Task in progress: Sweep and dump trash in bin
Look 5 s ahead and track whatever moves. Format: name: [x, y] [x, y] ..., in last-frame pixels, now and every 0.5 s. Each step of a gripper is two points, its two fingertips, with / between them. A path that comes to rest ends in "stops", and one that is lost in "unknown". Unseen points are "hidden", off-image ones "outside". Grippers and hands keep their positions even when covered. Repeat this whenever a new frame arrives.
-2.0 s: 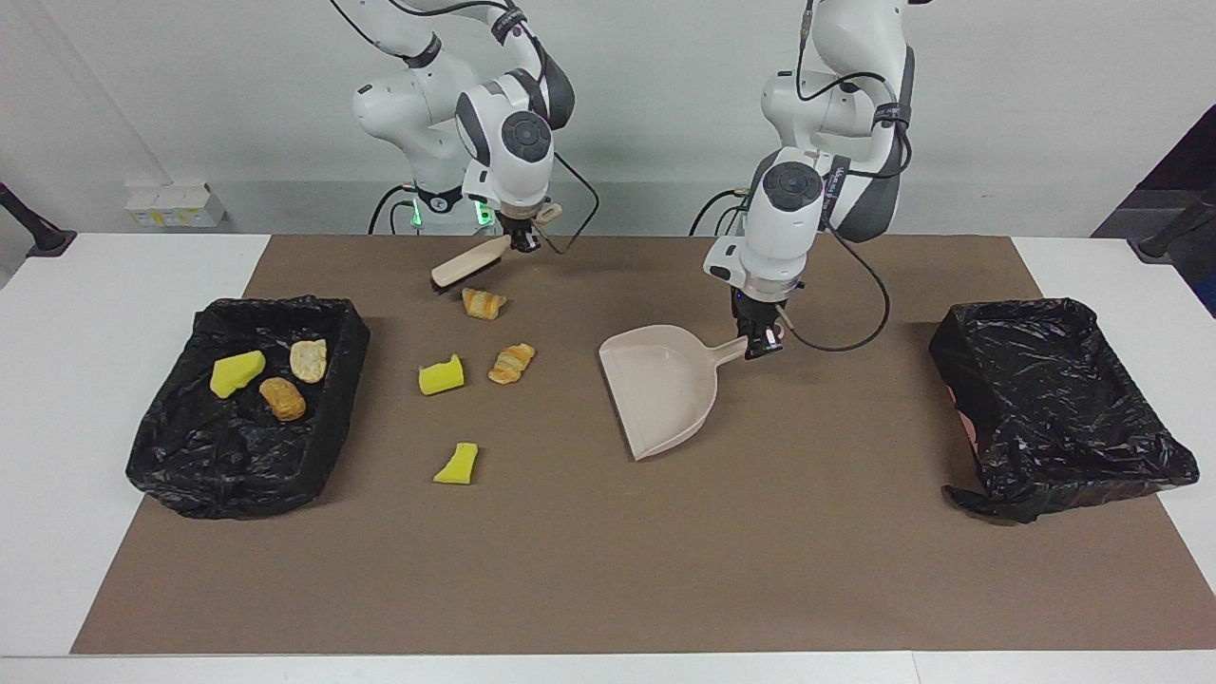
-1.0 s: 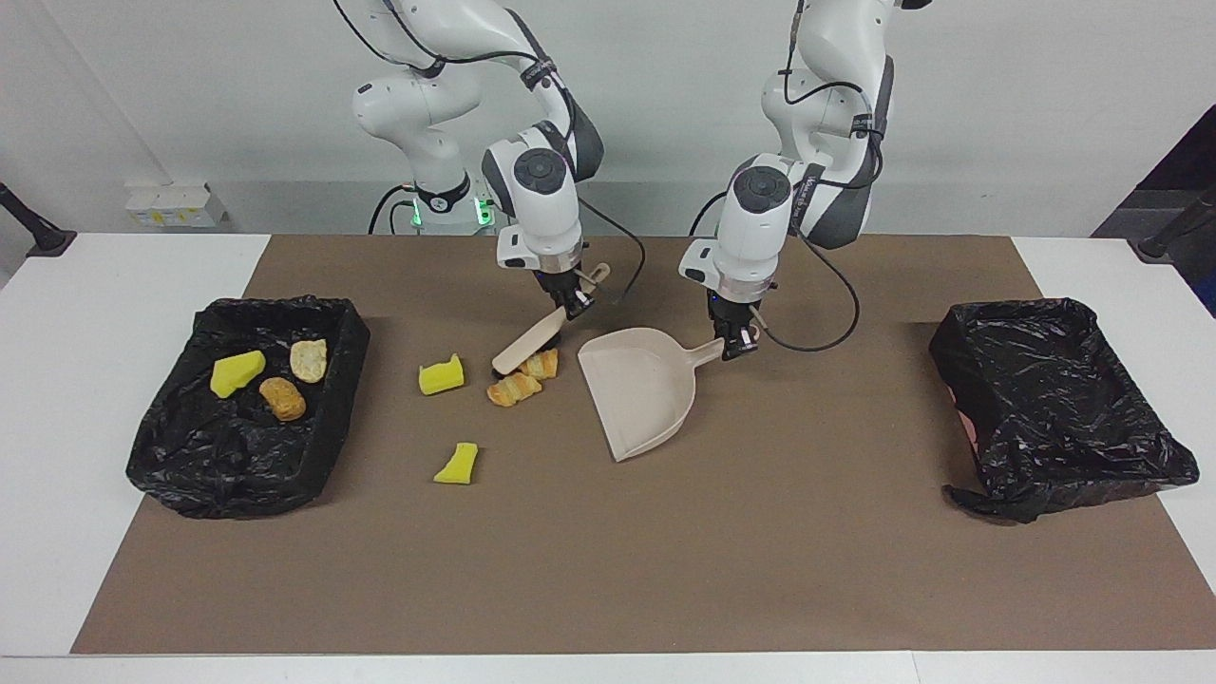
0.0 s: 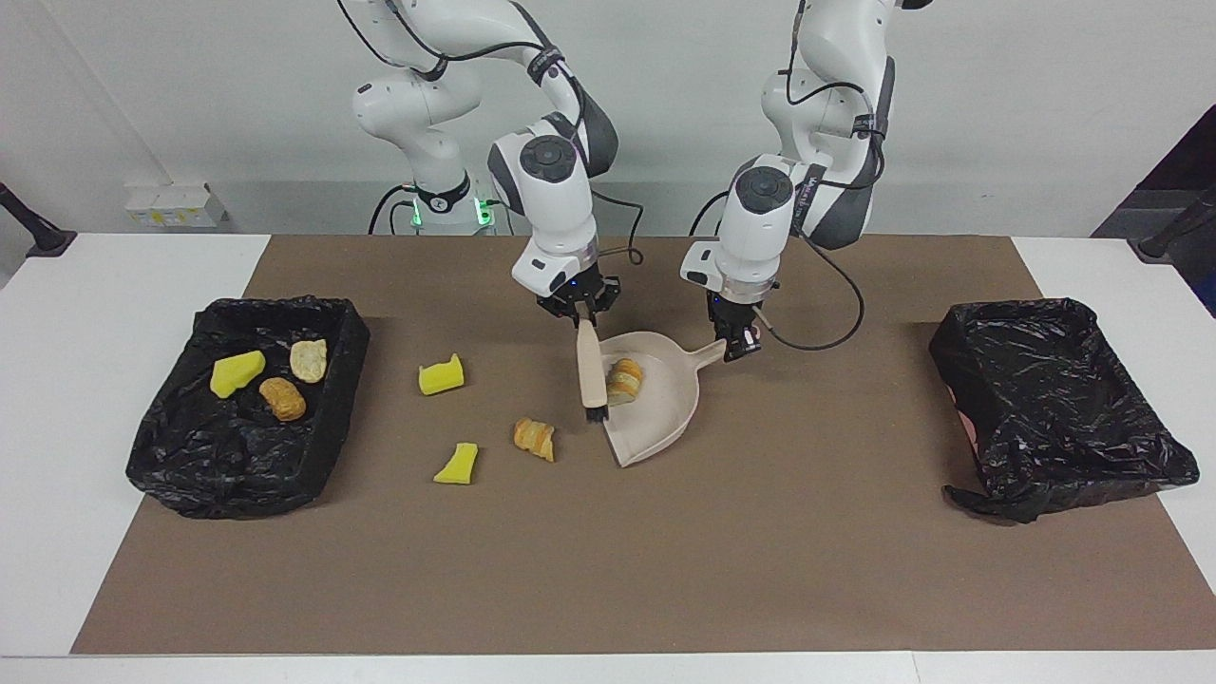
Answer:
beige hand brush: [591, 361] [540, 381] [441, 407] [399, 430] [479, 429] [573, 406] [589, 386] [569, 378] [525, 377] [421, 379] [397, 355]
beige dustpan: [646, 391] [644, 393] [645, 398] [645, 402] [645, 404] [648, 405] [650, 405] [644, 402] [632, 393] [619, 366] [611, 358]
yellow sponge piece: [456, 464] [456, 464] [456, 464] [457, 464] [508, 451] [599, 423] [620, 410] [614, 407] [597, 399] [585, 370] [575, 362]
small croissant: [625, 380] [621, 382] [622, 388] [623, 393] [625, 394] [642, 391] [663, 389] [660, 388] [649, 380] [636, 355] [627, 347]
small croissant: [534, 439] [534, 439] [534, 439] [534, 439] [559, 428] [611, 405] [635, 399] [632, 397] [618, 387] [606, 361] [598, 354]
robot's left gripper: [720, 347]/[729, 361] [718, 347]/[727, 360] [717, 347]/[727, 360] [716, 350]/[726, 363] [717, 351]/[727, 363] [719, 352]/[730, 364] [719, 352]/[730, 364] [717, 354]/[728, 366] [706, 345]/[714, 359] [695, 327]/[702, 341] [683, 320]/[689, 333]
robot's right gripper: [577, 326]/[590, 324] [504, 350]/[519, 349] [398, 372]/[413, 372] [400, 389]/[415, 388] [502, 388]/[516, 385] [569, 359]/[582, 355] [563, 341]/[576, 337] [541, 336]/[555, 332] [501, 328]/[516, 325] [407, 332]/[423, 331] [387, 307]/[402, 307]

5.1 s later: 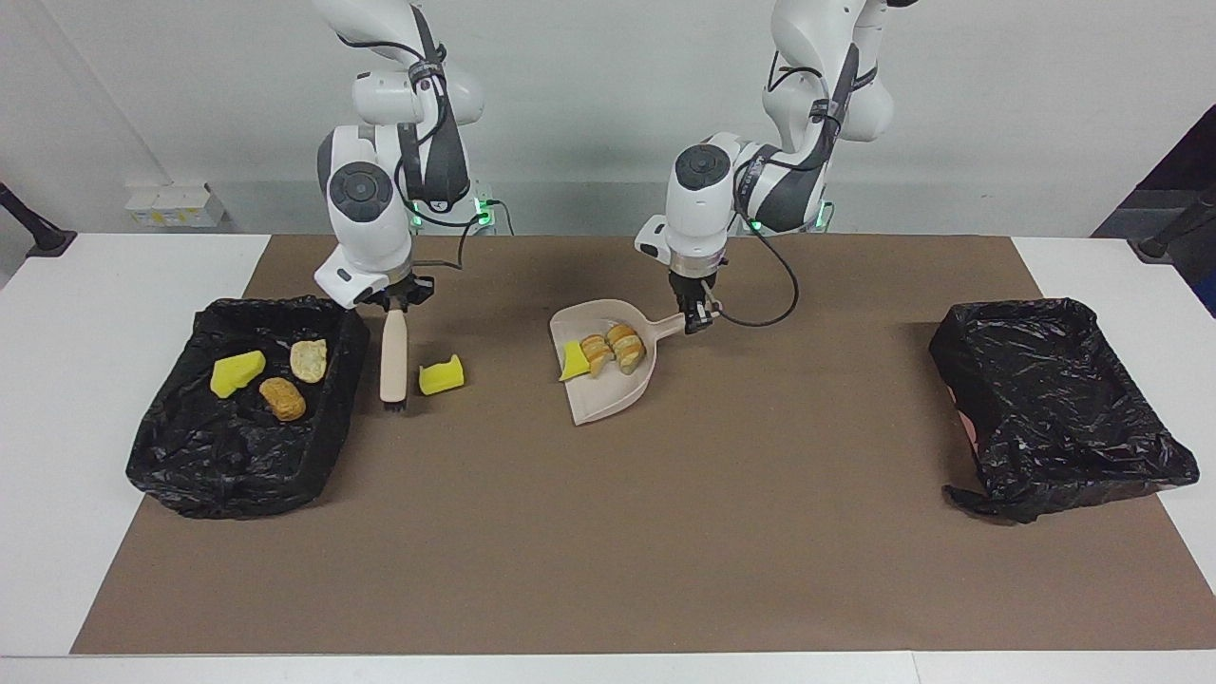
beige hand brush: [393, 352] [434, 352] [497, 356] [516, 362] [573, 354] [593, 348] [605, 330] [615, 312] [627, 291] [641, 255] [645, 259]
beige dustpan: [610, 357] [610, 357] [610, 357] [610, 357] [625, 375] [648, 392] [657, 392] [665, 391] [679, 391] [768, 406] [885, 400]
yellow sponge piece: [441, 374] [474, 371] [530, 369] [547, 371] [597, 343] [616, 349] [623, 351] [629, 353] [640, 358] [714, 383] [825, 386]
yellow sponge piece: [574, 361] [575, 361] [576, 361] [576, 361] [605, 370] [627, 392] [637, 393] [646, 392] [660, 394] [752, 419] [870, 419]
small croissant: [625, 346] [626, 346] [627, 346] [627, 346] [643, 364] [665, 375] [674, 375] [682, 374] [696, 374] [778, 388] [887, 379]
small croissant: [597, 353] [597, 353] [599, 353] [599, 353] [630, 344] [643, 361] [651, 364] [658, 365] [671, 368] [751, 386] [865, 383]
robot's left gripper: [684, 320]/[690, 333] [685, 320]/[691, 334] [686, 320]/[692, 334] [690, 323]/[699, 336] [696, 326]/[706, 339] [718, 333]/[729, 345] [723, 329]/[736, 340] [731, 323]/[744, 335] [749, 327]/[763, 338] [809, 324]/[828, 333] [900, 303]/[921, 310]
robot's right gripper: [391, 310]/[405, 310] [437, 318]/[451, 317] [499, 325]/[512, 323] [555, 317]/[568, 314] [565, 316]/[578, 313] [580, 307]/[594, 303] [595, 295]/[609, 293] [607, 272]/[621, 271] [616, 243]/[630, 242] [636, 220]/[649, 221] [637, 228]/[649, 228]

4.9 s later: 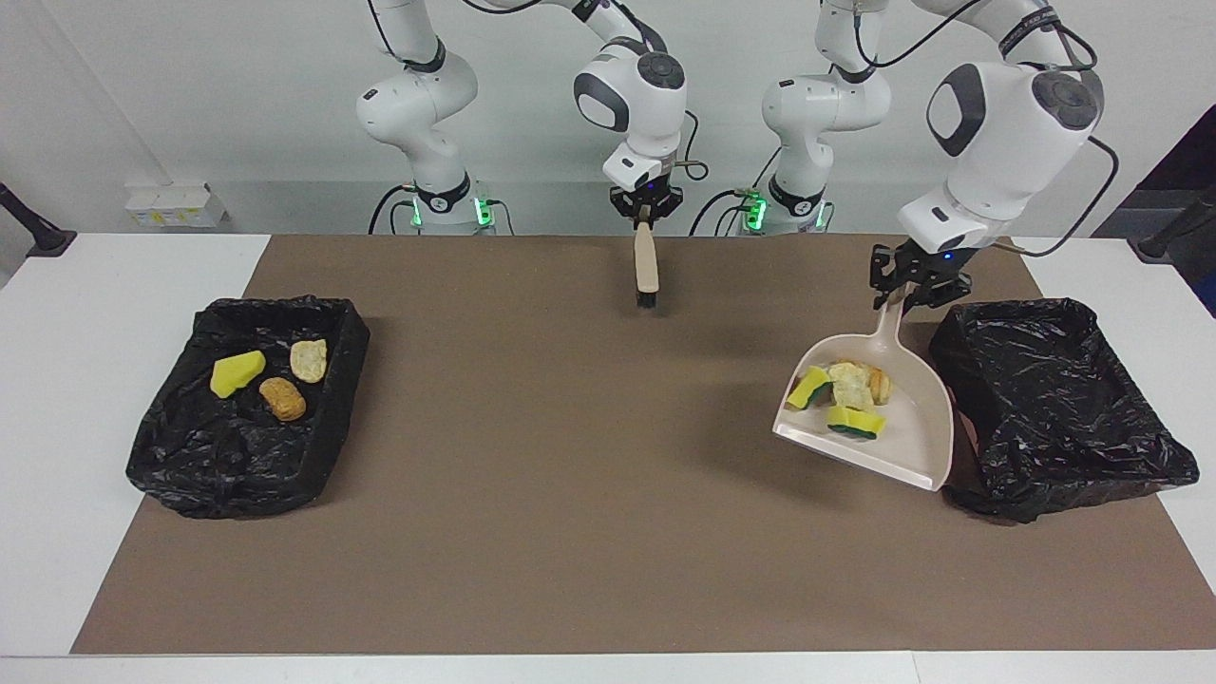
beige dustpan: [870, 403] [977, 381] [1056, 373] [1147, 368] [1160, 361] [1161, 354] [1124, 364] [1029, 390] [769, 429] [720, 449] [659, 480]
yellow sponge piece: [809, 389] [917, 364] [993, 355] [1064, 359] [1017, 380] [1009, 374] [1009, 374] hidden [1009, 374] stops
yellow sponge piece: [855, 422] [963, 402] [1045, 393] [1131, 400] [1088, 428] [1083, 420] [1083, 420] hidden [1083, 420] stops
small croissant: [872, 382] [974, 360] [1055, 352] [1143, 352] [1070, 380] [1064, 384] [1060, 386] hidden [1060, 386] stops
small croissant: [849, 386] [957, 365] [1037, 356] [1115, 369] [1049, 415] [1036, 420] [1036, 420] hidden [1036, 420] stops
robot's left gripper: [888, 305]/[908, 312] [1011, 280]/[1032, 287] [1142, 262]/[1166, 270] outside outside outside [1198, 260]/outside [934, 310]/[959, 316] [748, 345]/[769, 351] [675, 389]/[694, 394] [653, 391]/[671, 394]
robot's right gripper: [637, 228]/[649, 228] [630, 235]/[642, 235] [638, 246]/[650, 246] [637, 254]/[648, 253] [634, 261]/[660, 261] [551, 303]/[600, 311] [439, 299]/[494, 314] [345, 254]/[407, 271] [338, 232]/[401, 249] [317, 223]/[383, 238] [318, 241]/[388, 249]

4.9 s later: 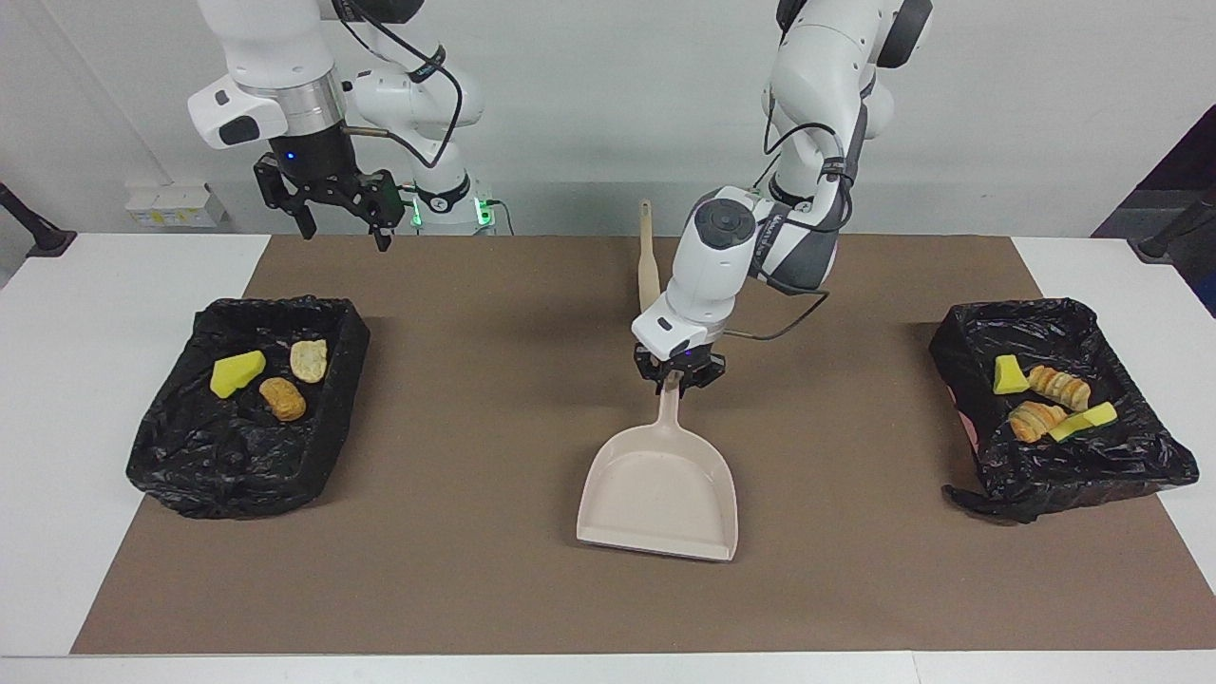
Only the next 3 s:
robot's left gripper: [655, 391]/[674, 394] [644, 396]/[682, 399] [716, 393]/[770, 393] [841, 350]/[901, 353] [879, 282]/[944, 286] [910, 226]/[979, 228] [909, 195]/[978, 198]

